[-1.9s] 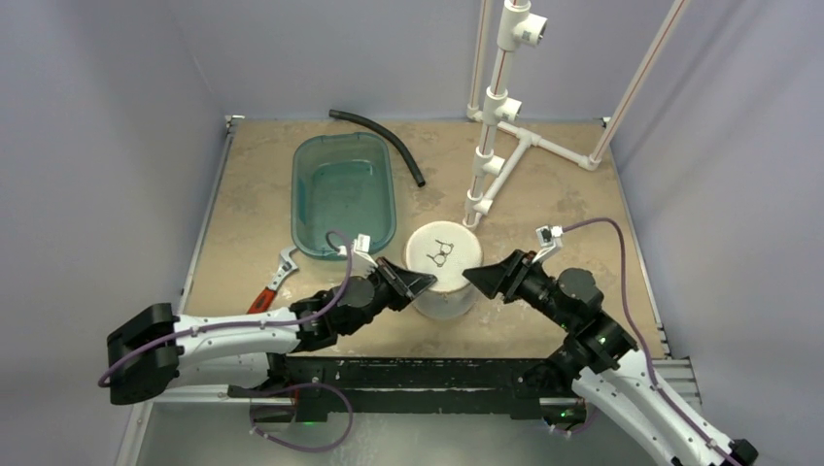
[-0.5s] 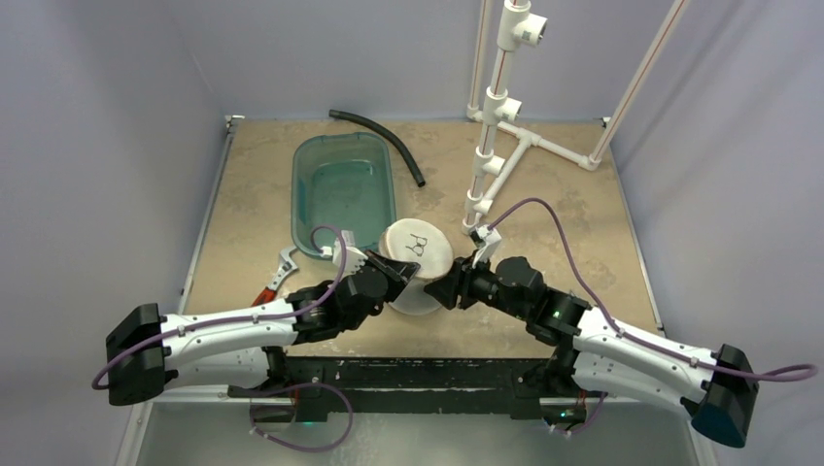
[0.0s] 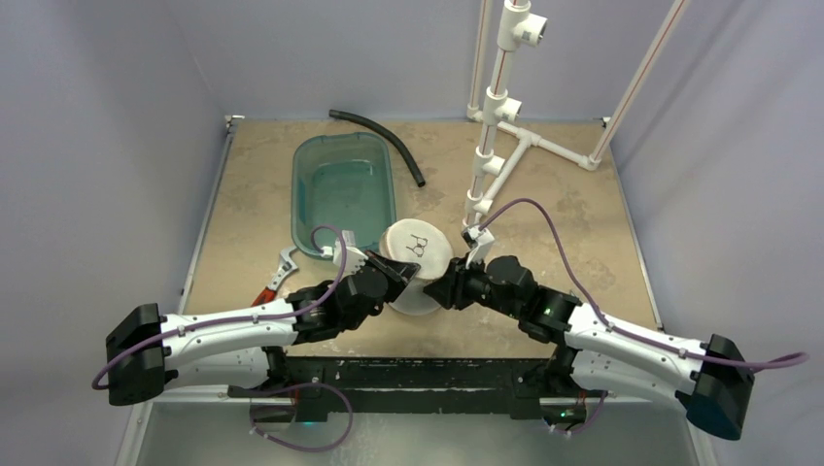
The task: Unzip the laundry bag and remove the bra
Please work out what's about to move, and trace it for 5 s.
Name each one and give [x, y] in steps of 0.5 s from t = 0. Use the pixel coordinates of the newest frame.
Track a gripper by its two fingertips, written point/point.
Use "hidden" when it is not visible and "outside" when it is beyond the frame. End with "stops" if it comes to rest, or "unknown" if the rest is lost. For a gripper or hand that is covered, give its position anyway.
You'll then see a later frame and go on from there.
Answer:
white mesh laundry bag: [416, 265] [417, 265] [412, 274] [409, 281] [404, 287] [404, 292] [414, 300] [417, 303] [426, 292] [440, 273] [445, 269]
robot's left gripper: [416, 266]/[417, 265] [416, 266]/[417, 265] [407, 281]/[408, 280] [409, 296]/[410, 296] [398, 301]/[399, 301] [397, 307]/[398, 308] [408, 313]/[409, 314] [408, 314]/[409, 315] [397, 303]/[418, 312] [392, 310]/[412, 302] [410, 295]/[424, 283]
robot's right gripper: [425, 288]/[432, 284] [432, 283]/[432, 283] [445, 289]/[445, 289] [450, 289]/[450, 289] [441, 292]/[451, 288] [427, 292]/[447, 279] [427, 289]/[444, 278] [437, 299]/[443, 295] [445, 287]/[445, 287] [456, 264]/[457, 264] [462, 272]/[462, 272]

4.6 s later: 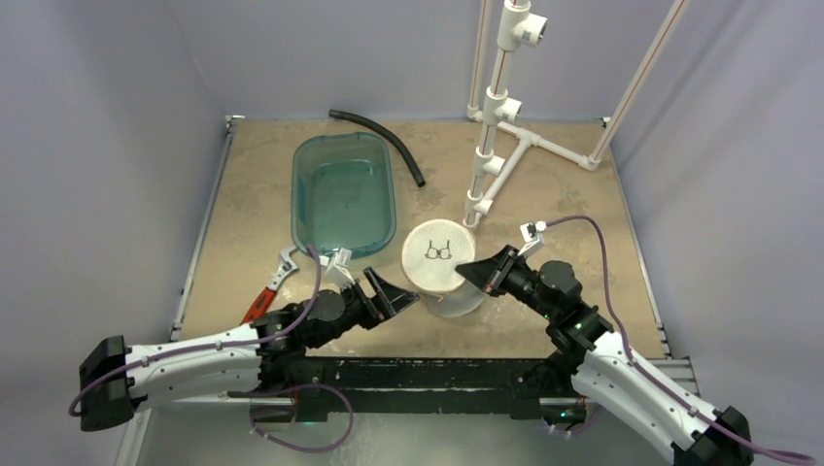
white mesh laundry bag: [444, 268] [445, 270] [447, 272] [447, 269] [438, 263] [436, 260] [434, 260] [433, 260] [426, 264] [422, 272] [419, 281]
robot's left gripper: [399, 305]/[417, 295] [414, 292]/[426, 281] [427, 285]/[437, 277] [428, 274]/[429, 274] [424, 259]/[425, 258] [423, 257]/[424, 256] [422, 257]/[423, 256] [420, 258]/[421, 257] [416, 260]/[417, 259] [404, 275]/[406, 274] [400, 291]/[401, 290]
robot's right gripper: [457, 267]/[457, 267] [463, 274]/[463, 274] [464, 276]/[464, 276] [464, 276]/[478, 274] [465, 281]/[479, 275] [444, 292]/[457, 286] [437, 284]/[451, 280] [444, 280]/[447, 279] [457, 279]/[457, 279] [461, 282]/[461, 282] [446, 285]/[469, 278]

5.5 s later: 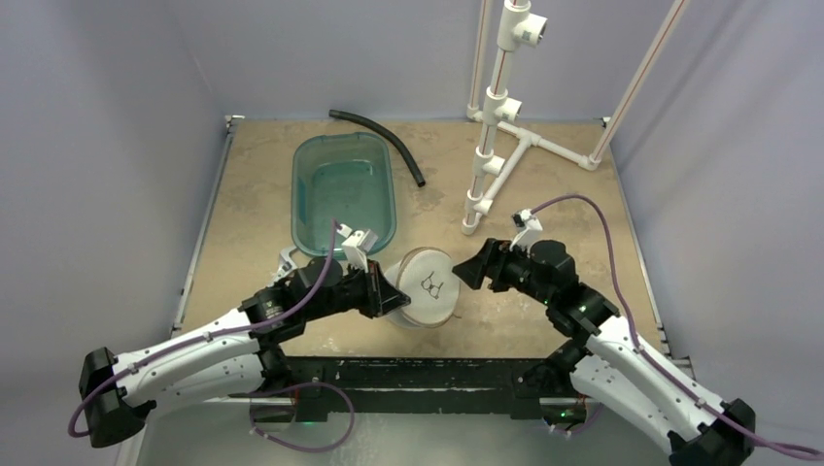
white mesh laundry bag: [422, 287] [422, 302] [433, 294] [444, 285] [454, 276] [437, 275] [419, 275] [414, 277] stops
robot's left gripper: [408, 299]/[410, 300] [406, 305]/[407, 305] [394, 296]/[414, 300] [405, 297]/[423, 290] [431, 305]/[450, 296] [442, 299]/[451, 295] [423, 286]/[424, 285] [409, 282]/[410, 281] stops
robot's right gripper: [453, 269]/[475, 267] [441, 287]/[447, 286] [453, 269]/[453, 269] [470, 259]/[470, 259] [475, 268]/[475, 268] [473, 277]/[473, 277] [468, 267]/[486, 266] [450, 292]/[465, 283] [423, 317]/[438, 306] [415, 304]/[428, 298] [412, 302]/[419, 298]

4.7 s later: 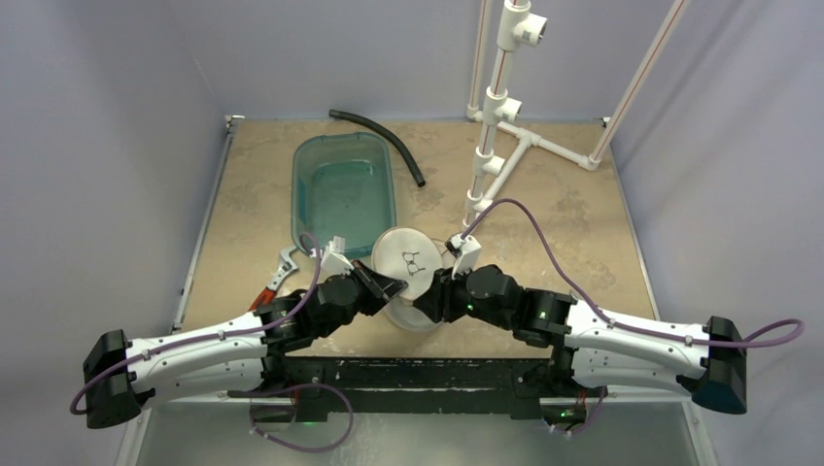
white mesh laundry bag: [412, 278] [412, 278] [412, 278] [413, 278] [413, 278] [412, 278] [409, 280] [406, 284] [402, 287] [389, 292] [387, 295]
robot's left gripper: [404, 283]/[405, 283] [404, 284]/[405, 283] [404, 283]/[405, 282] [405, 283]/[406, 282] [406, 283]/[407, 282] [404, 282]/[405, 282] [400, 283]/[401, 282] [397, 292]/[399, 291] [390, 294]/[391, 294] [382, 294]/[383, 294] [389, 297]/[391, 297]
robot's right gripper: [414, 301]/[424, 297] [411, 302]/[416, 299] [418, 309]/[430, 303] [413, 314]/[425, 308] [415, 306]/[421, 303] [420, 302]/[420, 302] [434, 299]/[434, 299] [441, 288]/[441, 288] [433, 290]/[446, 286] [432, 285]/[450, 281] [426, 298]/[442, 292]

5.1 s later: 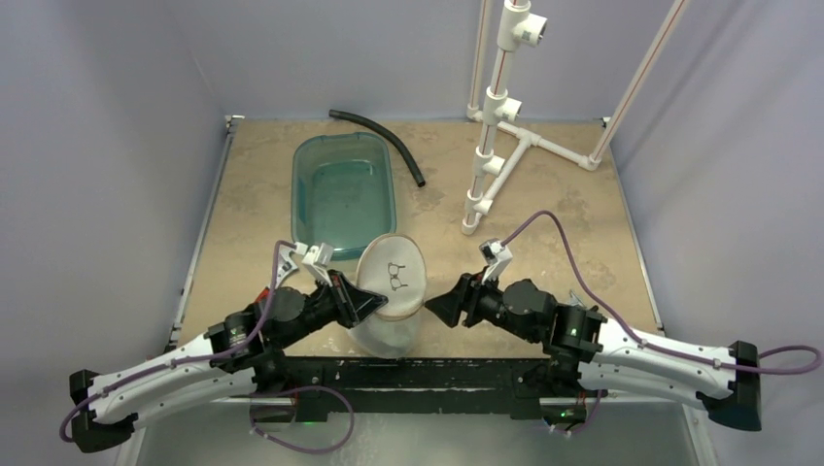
white mesh laundry bag: [388, 296] [385, 298] [383, 300] [397, 291] [412, 282] [410, 291] [408, 294] [408, 295] [410, 295] stops
robot's left gripper: [386, 297]/[387, 298] [384, 305]/[385, 305] [377, 302]/[378, 304] [388, 294]/[389, 295] [398, 286]/[401, 288] [381, 291]/[402, 298] [346, 287]/[376, 288] [358, 291]/[383, 289] [362, 291]/[377, 288] [378, 288]/[381, 288] [383, 285]/[385, 285]
robot's right gripper: [427, 302]/[442, 295] [422, 299]/[436, 292] [423, 267]/[438, 258] [425, 259]/[439, 245] [447, 272]/[461, 259] [443, 281]/[457, 271] [444, 284]/[458, 274] [442, 285]/[456, 276] [443, 285]/[457, 276] stops

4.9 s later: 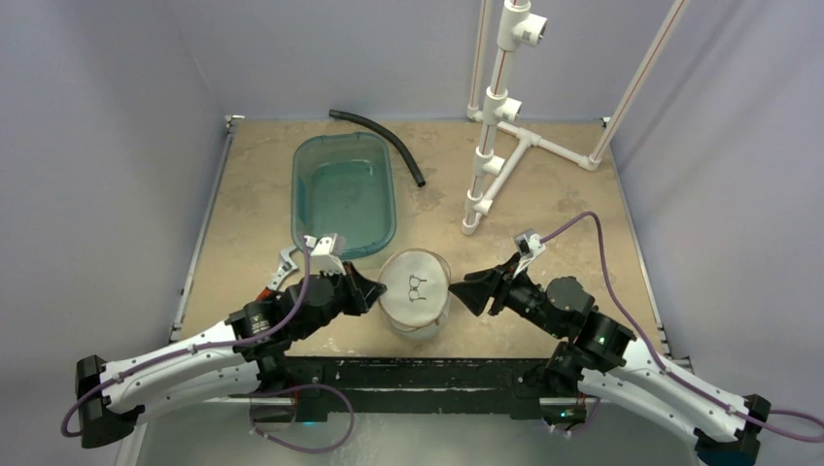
white mesh laundry bag: [416, 293] [421, 295] [425, 296] [433, 305] [440, 313] [440, 314] [440, 314] [442, 310] [451, 308] [458, 308] [458, 308]
pale green bra: hidden hidden [417, 288] [415, 291] [413, 292] [413, 292] [413, 292] [418, 291] [428, 290] [435, 288] [435, 288]
robot's left gripper: [383, 285]/[384, 286] [398, 278]/[399, 279] [435, 305]/[436, 307] [459, 345]/[464, 360] [413, 297]/[442, 329] [362, 301]/[393, 302] [372, 302]/[396, 300] [389, 302]/[398, 302] [405, 307]/[406, 307] stops
robot's right gripper: [450, 285]/[464, 276] [453, 281]/[467, 272] [477, 254]/[492, 244] [485, 255]/[502, 247] [480, 261]/[498, 252] [440, 272]/[461, 267] [442, 275]/[456, 272] [453, 274]/[453, 274] [464, 261]/[474, 259] [428, 263]/[446, 254] [422, 289]/[453, 273]

